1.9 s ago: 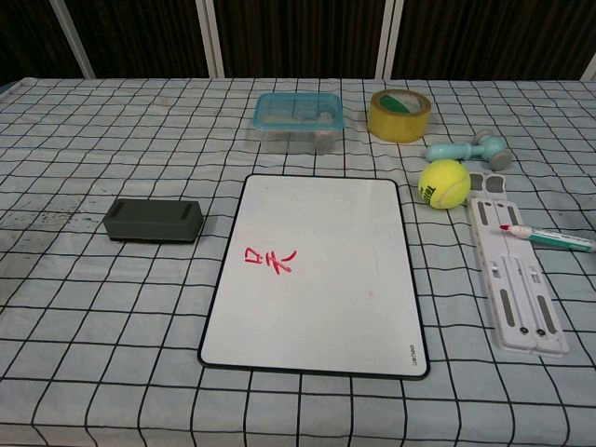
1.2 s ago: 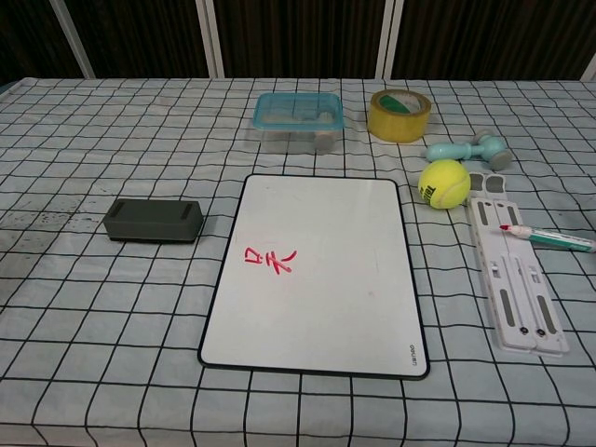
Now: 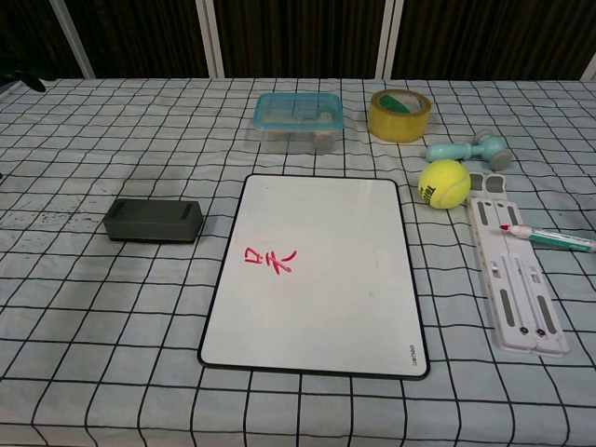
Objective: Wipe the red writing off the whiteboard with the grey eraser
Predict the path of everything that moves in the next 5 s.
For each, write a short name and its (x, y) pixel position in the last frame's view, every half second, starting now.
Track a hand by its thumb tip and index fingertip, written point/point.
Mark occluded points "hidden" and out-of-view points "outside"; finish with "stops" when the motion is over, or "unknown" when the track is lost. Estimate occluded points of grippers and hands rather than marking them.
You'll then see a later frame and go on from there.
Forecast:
grey eraser: (154, 221) (154, 221) (154, 221) (154, 221) (154, 221) (154, 220) (159, 214) (179, 186) (252, 192) (273, 210) (282, 224)
five-fingered robot hand: (1, 176)/(44, 90) (88, 228)/(147, 147) (115, 237)/(173, 170) (129, 239)/(172, 197) (136, 238)/(173, 200) (136, 233)/(169, 200) (142, 227)/(173, 194) (159, 200)/(191, 166) (232, 205)/(263, 171) (250, 221)/(284, 189) (257, 237)/(293, 203)

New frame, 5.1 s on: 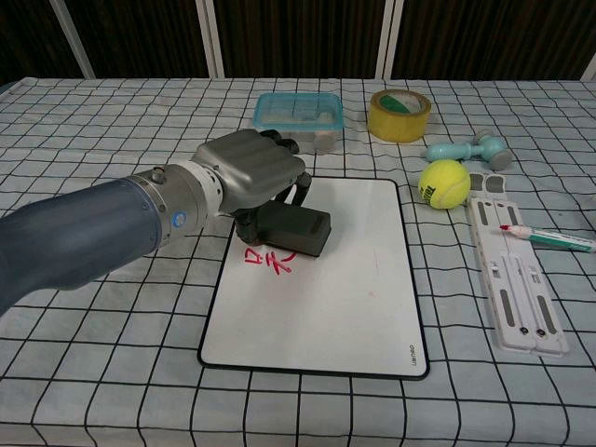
grey eraser: (284, 227) (281, 243) (283, 255) (295, 258) (286, 225) (260, 172) (153, 117) (101, 163) (111, 195) (113, 199) (115, 202)
five-fingered robot hand: (258, 240)/(295, 206) (254, 255)/(292, 222) (253, 267)/(295, 234) (266, 270)/(309, 235) (265, 240)/(300, 204) (244, 188)/(275, 150) (136, 134)/(168, 95) (85, 180)/(118, 143) (95, 210)/(128, 177) outside outside

